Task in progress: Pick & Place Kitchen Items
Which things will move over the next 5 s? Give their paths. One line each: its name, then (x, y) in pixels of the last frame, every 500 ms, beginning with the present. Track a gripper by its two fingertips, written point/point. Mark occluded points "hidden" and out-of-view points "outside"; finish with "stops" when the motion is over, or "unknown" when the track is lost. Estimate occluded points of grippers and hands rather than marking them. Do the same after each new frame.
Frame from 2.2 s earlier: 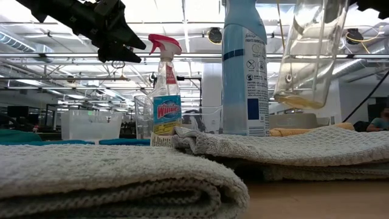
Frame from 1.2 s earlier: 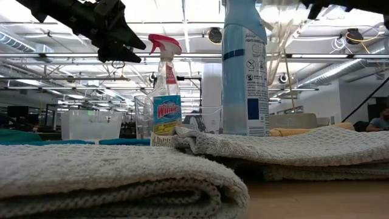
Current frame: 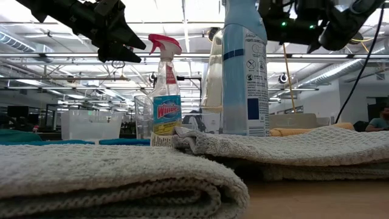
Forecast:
clear spray bottle with yellow nozzle: (218, 63) (211, 79) (198, 86) (193, 89) (189, 91) stops
robot's right gripper: (224, 27)/(225, 30) (209, 48)/(211, 51) (196, 55)/(197, 58) (187, 59)/(189, 62) (186, 60)/(188, 63) (184, 59)/(185, 61) (183, 61)/(185, 63) (184, 67)/(186, 69) (184, 69)/(187, 71) stops

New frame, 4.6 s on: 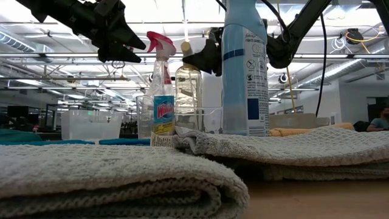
robot's right gripper: (184, 70)/(187, 71) (184, 69)/(187, 72) (183, 67)/(188, 72) (185, 66)/(191, 73) (188, 64)/(194, 71) (188, 66)/(194, 72) (196, 63)/(201, 69) (209, 47)/(210, 57) (234, 32)/(234, 47) (290, 1)/(273, 26) outside/(282, 7)

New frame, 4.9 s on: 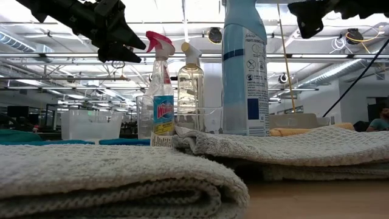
robot's right gripper: outside/(283, 13) outside/(276, 23) outside/(255, 15) (247, 15)/(239, 35) (240, 18)/(235, 39) (239, 16)/(235, 38) (236, 10)/(230, 35) (210, 5)/(211, 29) (208, 10)/(211, 30) (215, 5)/(209, 19) (213, 13)/(210, 29)

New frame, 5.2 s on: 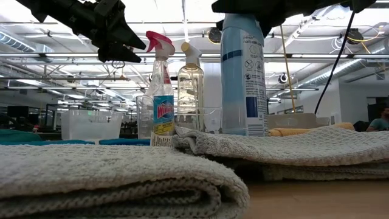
blue Febreze spray can: (243, 72) (242, 72) (240, 75) (241, 71) (241, 72) (241, 72) (241, 66) (244, 47) (246, 55) (248, 62) (249, 68)
robot's right gripper: (210, 21)/(212, 34) (207, 22)/(211, 36) (207, 22)/(210, 32) (207, 14)/(208, 25) (207, 15)/(208, 26) (207, 15)/(208, 26) outside/(206, 13) outside outside outside/(208, 12) outside/(208, 13)

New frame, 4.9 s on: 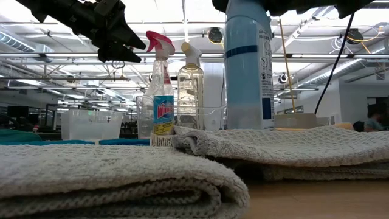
blue Febreze spray can: (249, 68) (249, 68) (244, 37) (233, 36) (220, 42) (211, 29) (216, 45) (216, 57) (218, 72) (218, 81) (218, 86)
robot's right gripper: outside/(208, 13) (214, 0)/(208, 13) outside outside outside/(207, 8) outside (202, 10)/(205, 18) (201, 24)/(205, 29) (198, 39)/(202, 43) (193, 52)/(197, 56) (192, 57)/(197, 60)

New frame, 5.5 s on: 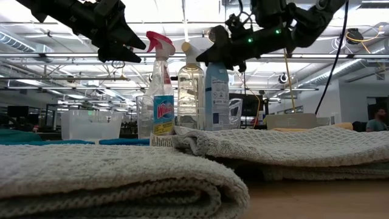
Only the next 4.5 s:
robot's right gripper: (197, 65)/(202, 69) (201, 64)/(206, 68) (200, 66)/(206, 70) (197, 62)/(207, 68) (207, 49)/(215, 56) (214, 48)/(224, 52) (223, 49)/(232, 54) (240, 42)/(244, 51) (250, 38)/(250, 47) (253, 45)/(252, 52)

